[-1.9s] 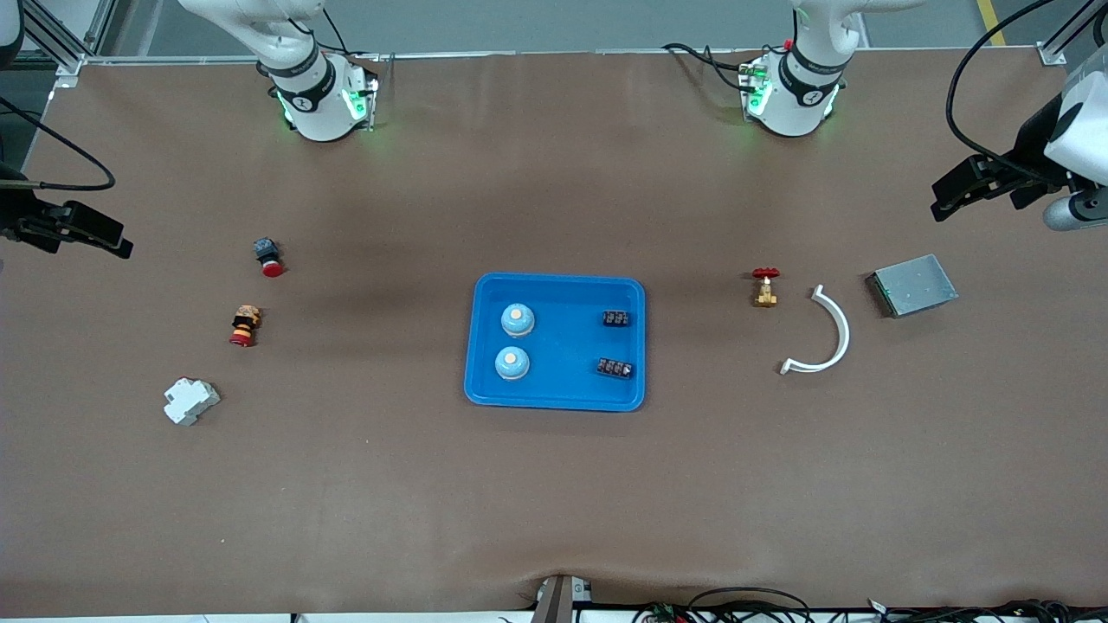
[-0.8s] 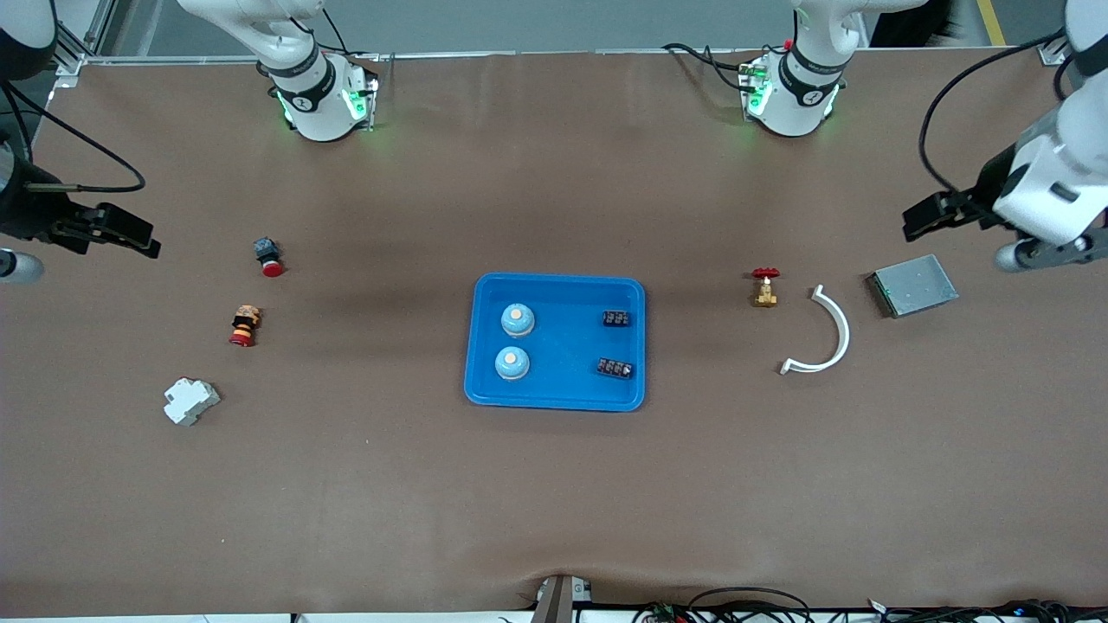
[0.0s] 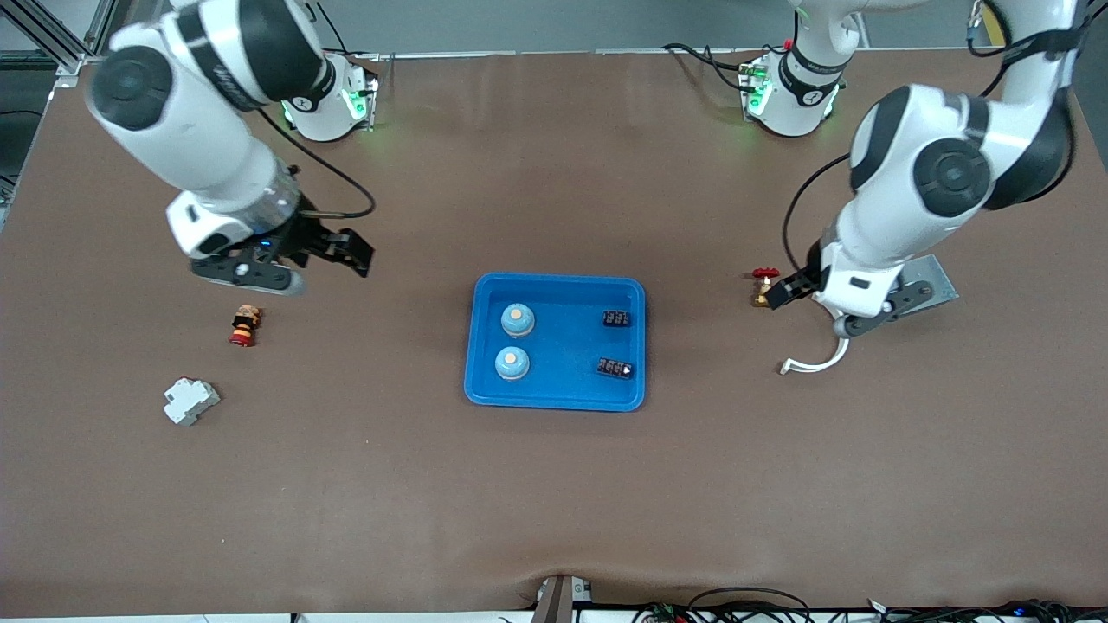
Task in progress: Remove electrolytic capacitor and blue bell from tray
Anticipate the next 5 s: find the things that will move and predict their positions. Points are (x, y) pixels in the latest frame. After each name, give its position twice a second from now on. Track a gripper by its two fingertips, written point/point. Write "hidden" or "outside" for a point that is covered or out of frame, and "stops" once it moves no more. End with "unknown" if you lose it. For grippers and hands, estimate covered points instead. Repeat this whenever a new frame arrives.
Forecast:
light blue bell: (518, 318) (518, 318) (518, 318) (518, 318) (518, 318) (518, 318) (518, 318) (519, 322) (518, 324) (447, 322) (382, 323)
short black electrolytic capacitor: (616, 318) (616, 318) (616, 318) (616, 318) (616, 318) (615, 322) (621, 334) (671, 348) (768, 353) (827, 345) (834, 333)
robot's left gripper: (778, 302)/(826, 278) (695, 335)/(728, 301) (650, 346)/(669, 307) (624, 347)/(636, 307) (615, 339)/(619, 304) (614, 330)/(616, 316) (620, 342)/(623, 326) (671, 354)/(674, 337) (764, 358)/(769, 340) (836, 346)/(842, 329) (826, 332)/(833, 316)
robot's right gripper: (305, 262)/(361, 271) (407, 278)/(457, 292) (456, 299)/(502, 312) (483, 302)/(526, 316) (487, 308)/(528, 322) (495, 309)/(536, 323) (497, 311)/(537, 325) (509, 316)/(537, 326) (504, 314)/(534, 324) (428, 320)/(462, 324) (364, 317)/(399, 316)

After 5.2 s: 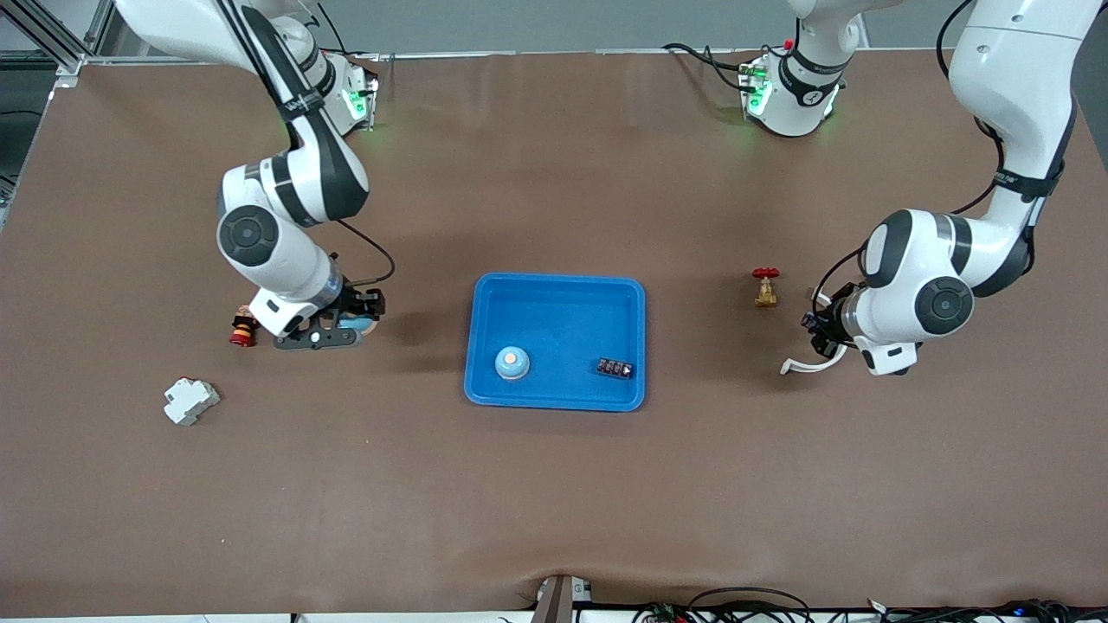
light blue bell: (355, 324) (340, 323) (326, 322) (322, 320) (324, 322) (329, 324) (331, 323) (331, 320) hidden (331, 320) (331, 320)
long black electrolytic capacitor: (615, 367) (615, 367) (615, 367) (615, 367) (615, 367) (615, 367) (615, 367) (615, 367) (615, 367) (617, 373) (662, 378)
robot's left gripper: (814, 332)/(821, 317) (803, 340)/(811, 322) (810, 363)/(824, 319) (775, 374)/(782, 326) (718, 381)/(722, 331) (666, 378)/(667, 337) (639, 379)/(638, 345) (621, 380)/(621, 350) (610, 369)/(611, 352) (608, 376)/(609, 360) (652, 386)/(654, 369)
robot's right gripper: (340, 318)/(374, 315) (314, 321)/(346, 317) (311, 318)/(343, 314) (308, 317)/(338, 314) (307, 320)/(337, 318) (314, 322)/(344, 320) (311, 323)/(353, 320) (306, 327)/(352, 324) (394, 313)/(442, 318) (443, 327)/(490, 337) (467, 346)/(513, 358)

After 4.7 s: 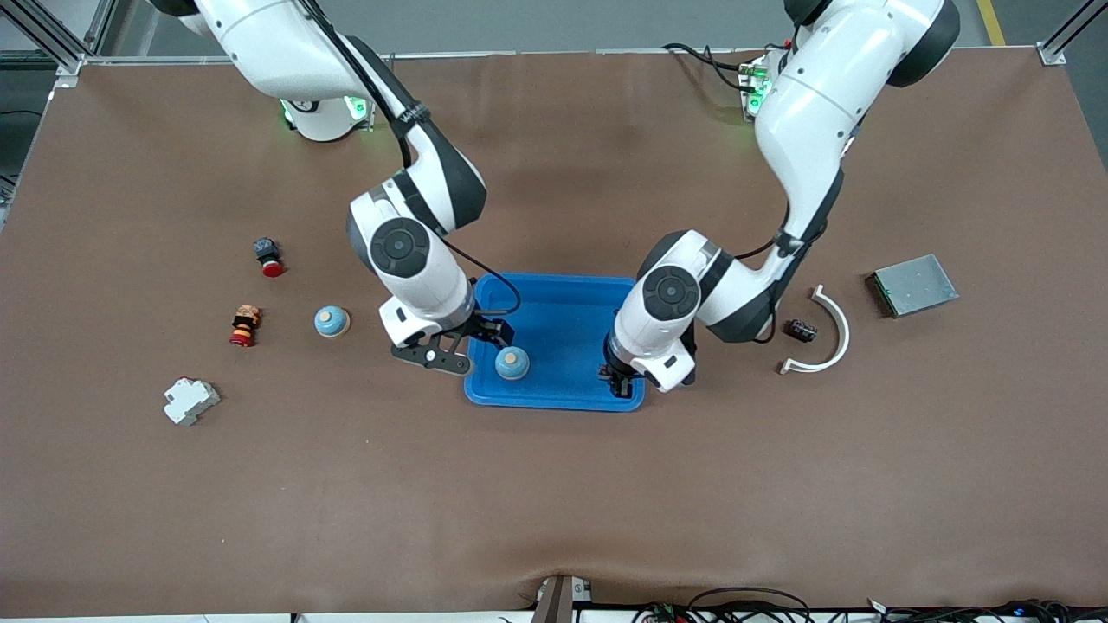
light blue bell: (511, 362) (511, 362) (511, 362) (511, 363) (511, 364) (507, 366) (497, 370) (462, 376) (389, 376) (327, 381) (314, 382)
long black electrolytic capacitor: (618, 376) (682, 379) (773, 378) (819, 378) (846, 380) (862, 381) stops
robot's left gripper: (614, 383)/(614, 366) (680, 384)/(683, 366) (773, 380)/(778, 363) (856, 374)/(864, 359) (868, 384)/(876, 370) (860, 393)/(877, 364) (858, 405)/(881, 366) (873, 407)/(902, 367) (921, 376)/(970, 340) (936, 342)/(993, 310) (939, 302)/(1006, 278)
robot's right gripper: (453, 333)/(500, 344) (470, 351)/(515, 362) (478, 357)/(522, 370) (487, 358)/(530, 370) (490, 357)/(532, 370) (498, 363)/(526, 372) (495, 362)/(525, 372) (447, 372)/(479, 379) (370, 372)/(403, 375) (310, 383)/(342, 380) (295, 382)/(325, 377)

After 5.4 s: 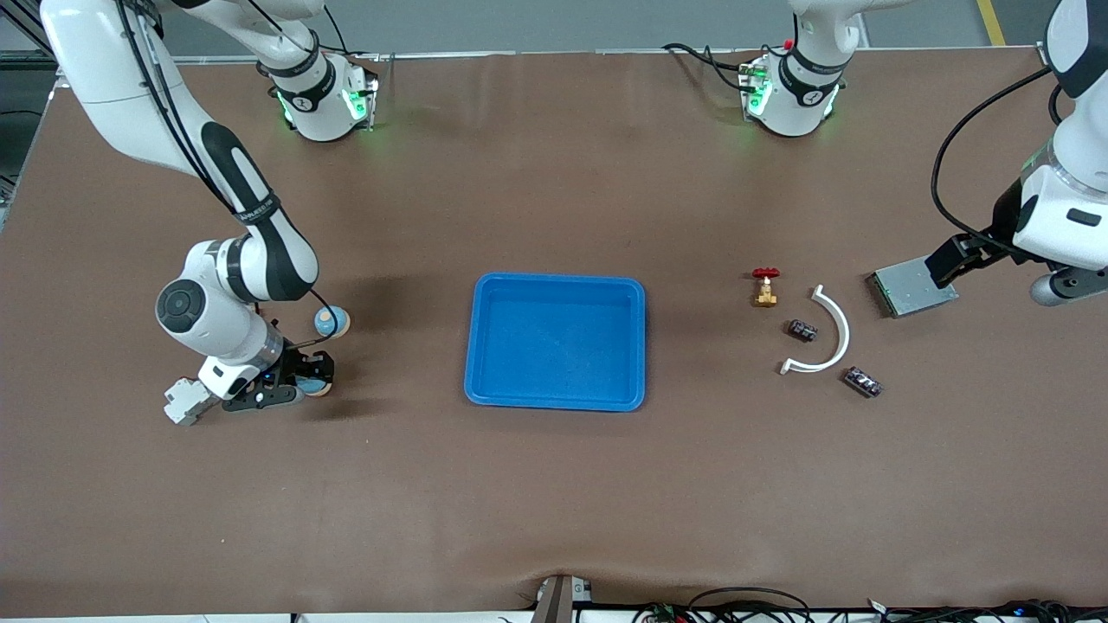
robot's left gripper: (939, 282)/(1010, 260) (931, 256)/(1002, 234) (901, 270)/(968, 251) (913, 285)/(979, 266) (920, 286)/(986, 266) (915, 284)/(982, 266) (939, 273)/(1004, 253) (957, 243)/(1020, 221) (938, 231)/(1001, 212) (934, 214)/(997, 195) (925, 209)/(991, 196)
robot's right gripper: (297, 384)/(327, 379) (295, 388)/(325, 383) (295, 390)/(324, 385) (293, 390)/(327, 384) (284, 384)/(328, 375) (259, 363)/(307, 354) (220, 332)/(274, 324) (205, 302)/(265, 301) (144, 293)/(207, 296) (91, 270)/(160, 272) (73, 258)/(143, 260)

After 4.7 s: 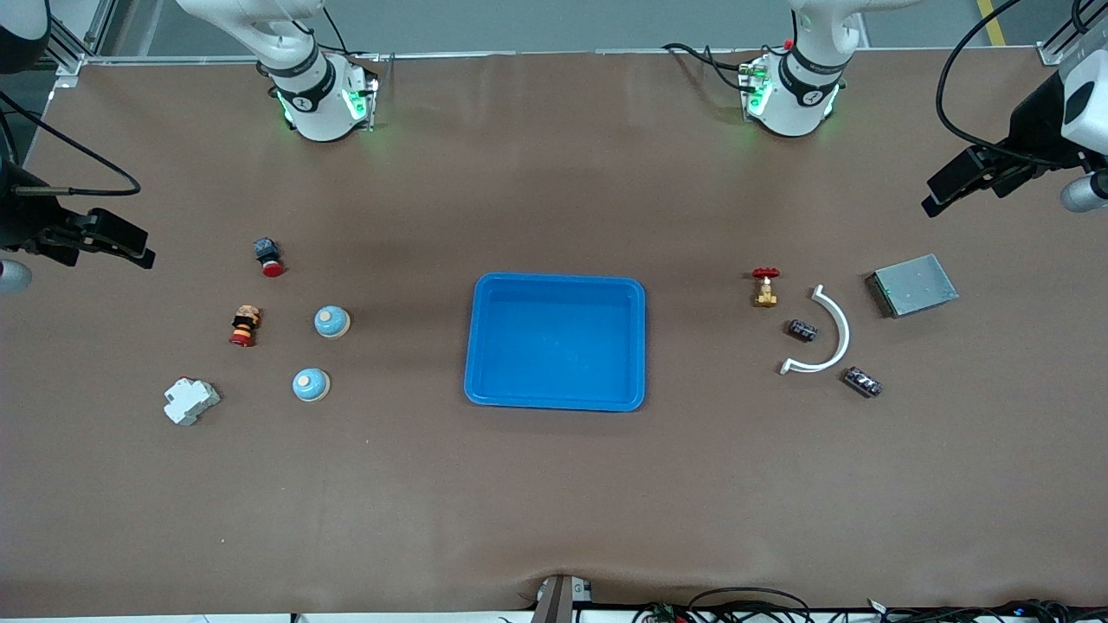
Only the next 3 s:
robot's left gripper: (930, 212)/(992, 193) (930, 207)/(998, 199) (940, 206)/(1013, 202) (939, 209)/(1010, 201) (956, 218)/(1031, 208) (958, 227)/(1033, 217) (952, 226)/(1026, 217)
robot's right gripper: (81, 260)/(151, 262) (73, 254)/(143, 257) (70, 242)/(140, 245) stops

